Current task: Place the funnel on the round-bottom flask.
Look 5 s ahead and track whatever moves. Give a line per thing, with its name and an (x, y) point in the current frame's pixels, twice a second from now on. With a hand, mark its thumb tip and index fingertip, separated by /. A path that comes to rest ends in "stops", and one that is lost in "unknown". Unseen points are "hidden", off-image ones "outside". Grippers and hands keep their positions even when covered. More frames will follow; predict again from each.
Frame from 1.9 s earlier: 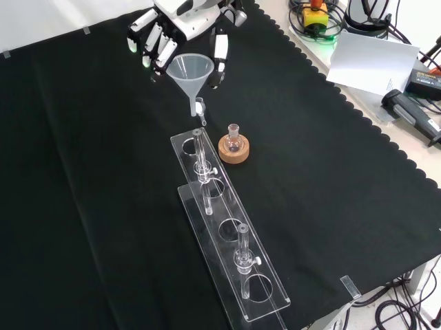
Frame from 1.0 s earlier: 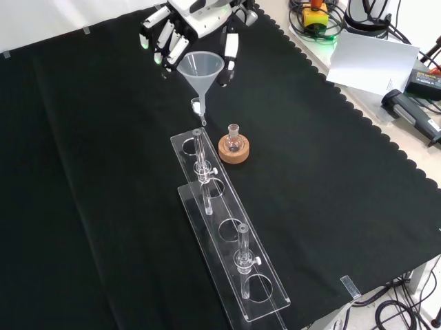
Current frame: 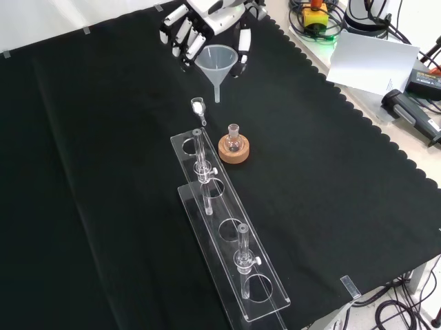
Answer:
translucent plastic funnel: (216, 66) (221, 71) (226, 75) (231, 83) (234, 90) (233, 91) (232, 94) (231, 97) (231, 99) (231, 102) (238, 108)
white five-fingered robot hand: (235, 75)/(185, 69) (240, 79)/(191, 74) (245, 83)/(197, 79) (249, 90)/(203, 88) (252, 97)/(207, 94) (251, 99)/(206, 96) (250, 101)/(205, 98) (249, 104)/(204, 101) (249, 106)/(204, 103) (249, 108)/(203, 105) (256, 114)/(210, 113)

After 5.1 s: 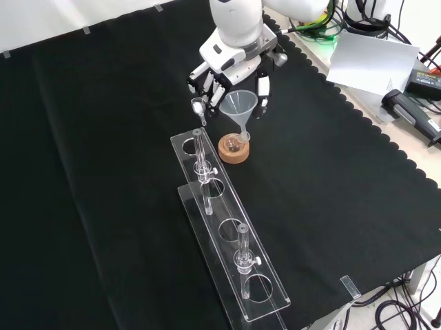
translucent plastic funnel: (239, 109) (234, 110) (234, 109) (224, 101) (220, 98) (224, 102) (229, 108) (232, 112) stops
white five-fingered robot hand: (257, 115)/(212, 115) (251, 114)/(207, 112) (250, 113)/(206, 111) (240, 105)/(197, 103) (236, 104)/(194, 102) (240, 108)/(197, 107) (244, 113)/(201, 115) (248, 118)/(204, 121) (249, 121)/(204, 123) (251, 122)/(203, 123) (255, 124)/(200, 125)

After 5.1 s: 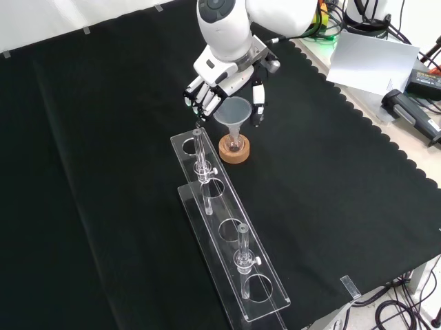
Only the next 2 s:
white five-fingered robot hand: (256, 124)/(199, 125) (260, 122)/(198, 124) (260, 114)/(194, 114) (255, 101)/(187, 96) (247, 84)/(176, 74)

